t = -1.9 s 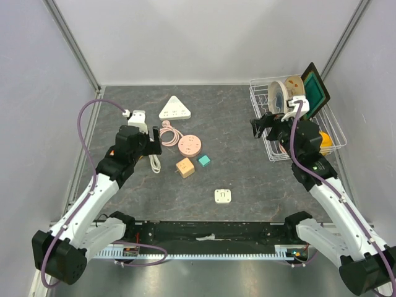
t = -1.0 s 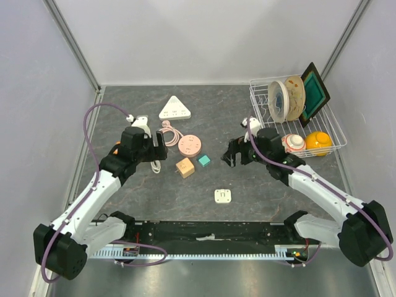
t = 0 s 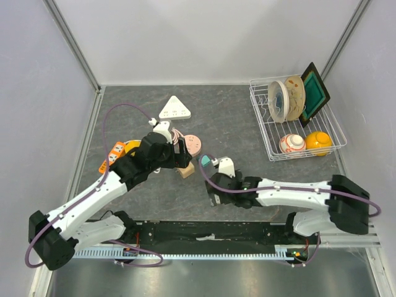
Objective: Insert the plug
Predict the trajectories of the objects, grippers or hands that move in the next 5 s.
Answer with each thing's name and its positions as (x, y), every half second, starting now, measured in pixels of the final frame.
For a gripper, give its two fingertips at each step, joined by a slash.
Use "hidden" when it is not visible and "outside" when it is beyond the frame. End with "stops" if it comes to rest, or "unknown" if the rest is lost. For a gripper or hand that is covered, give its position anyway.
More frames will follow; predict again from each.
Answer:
white square plug adapter: (223, 196) hidden hidden hidden (199, 171) (199, 172) (198, 170) (193, 154) (192, 144) (193, 141) (194, 140)
robot's left gripper: (172, 156)/(191, 157) (169, 159)/(188, 160) (171, 161)/(189, 162) (180, 158)/(194, 156) (193, 162)/(203, 159) (197, 168)/(202, 166) (199, 167)/(199, 167) (190, 152)/(190, 151) (188, 139)/(188, 139) (191, 139)/(191, 138) (192, 139)/(191, 136)
robot's right gripper: (213, 197)/(233, 190) (212, 199)/(232, 194) (217, 197)/(227, 195) (206, 178)/(219, 168) (201, 178)/(210, 164) (198, 179)/(207, 165) (197, 179)/(205, 164) (192, 156)/(208, 147) (198, 144)/(206, 145) (195, 140)/(198, 141) (195, 140)/(195, 140)

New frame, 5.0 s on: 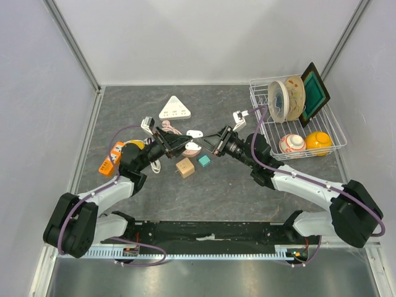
white square plug adapter: (194, 140) (209, 136) (217, 136) (217, 138) (224, 134) (219, 134) (216, 137) stops
round pink power socket: (189, 145) (189, 145) (189, 145) (195, 145) (206, 145) stops
robot's left gripper: (192, 140)/(191, 136) (178, 129)/(189, 121) (176, 145)/(191, 138) (183, 145)/(198, 140) (196, 153)/(212, 148) (190, 142)/(203, 138) (192, 147)/(203, 143) stops
robot's right gripper: (196, 140)/(196, 140) (209, 127)/(211, 127) (217, 136)/(220, 136) (217, 138)/(220, 138) (226, 133)/(228, 132) (218, 132)/(220, 131) (214, 137)/(217, 136) stops

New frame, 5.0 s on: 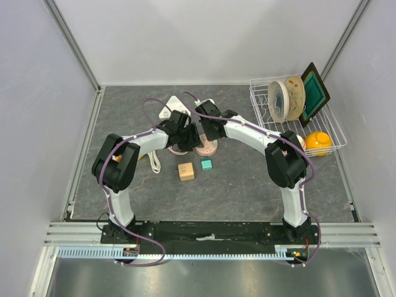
yellow cube plug adapter: (136, 150) (136, 150) (136, 150) (136, 150) hidden (136, 150) (136, 150) (136, 150) (137, 150) (170, 163) (172, 164)
orange power strip: (113, 158) (113, 158) (113, 158) (113, 158) (113, 158) (113, 158) (113, 158) (113, 159) (118, 161) (152, 173) (151, 174)
robot's left gripper: (193, 149)/(203, 146) (193, 149)/(203, 146) (191, 149)/(202, 145) (188, 146)/(201, 141) (177, 144)/(194, 140) (166, 165)/(184, 163) (133, 150)/(152, 141) (105, 152)/(118, 138) (113, 158)/(125, 145) (146, 171)/(160, 160) (153, 152)/(169, 145)
robot's right gripper: (213, 138)/(216, 137) (214, 139)/(216, 138) (212, 141)/(219, 138) (210, 140)/(226, 135) (217, 147)/(236, 142) (216, 159)/(233, 153) (213, 155)/(230, 148) (209, 161)/(224, 152) (208, 162)/(222, 153) (210, 161)/(225, 152) (211, 162)/(226, 153)

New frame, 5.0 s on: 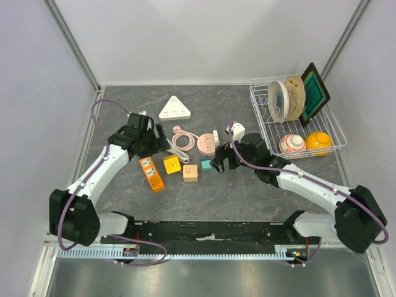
round pink power socket: (209, 144) (209, 144) (209, 144) (209, 144) hidden (209, 144) (209, 144) (209, 144) (209, 144) (214, 144) (220, 143)
yellow cube plug adapter: (172, 164) (172, 164) hidden hidden (176, 144) (195, 137) (205, 138) (209, 143) (211, 146) (214, 141) (212, 146)
orange power strip: (151, 174) (151, 173) (151, 173) (151, 173) (151, 173) (151, 173) (151, 173) (152, 173) (152, 174) (166, 175) (175, 176)
robot's left gripper: (152, 153)/(169, 147) (126, 151)/(142, 141) (126, 154)/(141, 145) (126, 154)/(142, 145) (128, 154)/(144, 145) (144, 152)/(158, 147) (155, 160)/(171, 156) (143, 169)/(159, 161) (143, 179)/(158, 172) (162, 182)/(173, 179) (172, 181)/(186, 176)
robot's right gripper: (210, 163)/(226, 153) (176, 165)/(192, 152) (162, 169)/(180, 158) (166, 166)/(179, 160) (167, 158)/(180, 152) (193, 136)/(205, 135) (205, 136)/(214, 136) (207, 142)/(215, 142) (209, 146)/(218, 145) (212, 140)/(220, 140) (210, 145)/(219, 146)

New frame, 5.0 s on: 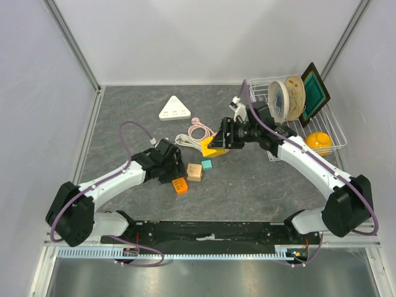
yellow cube plug adapter: (212, 147) (191, 150) (179, 156) (175, 160) (173, 161) (173, 161) (174, 162) (173, 163) stops
robot's left gripper: (172, 180)/(186, 175) (147, 164)/(162, 154) (130, 160)/(145, 150) (131, 159)/(146, 150) (132, 159)/(146, 150) (132, 159)/(146, 150) (133, 159)/(147, 150) (133, 160)/(147, 151) (133, 161)/(147, 151) (135, 160)/(149, 150) (153, 156)/(166, 151)
robot's right gripper: (209, 146)/(219, 146) (186, 150)/(198, 147) (172, 158)/(185, 153) (169, 159)/(181, 155) (167, 161)/(179, 156) (168, 161)/(181, 156) (167, 162)/(180, 157) (166, 164)/(178, 158) (165, 163)/(177, 157) (160, 160)/(179, 151) (187, 141)/(195, 139)

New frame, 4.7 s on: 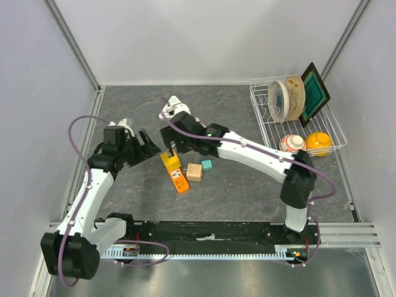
robot's left gripper: (145, 158)/(159, 150) (155, 159)/(168, 153) (156, 160)/(167, 156) (163, 159)/(169, 157) (164, 162)/(169, 159) (164, 162)/(169, 159) (156, 163)/(167, 159) (153, 168)/(173, 163) (160, 163)/(177, 154) (166, 165)/(177, 159) (165, 167)/(177, 162)
robot's right gripper: (169, 148)/(188, 141) (183, 149)/(188, 148) (175, 155)/(180, 154) (176, 155)/(178, 155) (176, 157)/(178, 157) (176, 159)/(178, 158) (173, 161)/(179, 159) (201, 145)/(219, 143) (217, 152)/(235, 151) (221, 151)/(238, 151) (222, 149)/(237, 149)

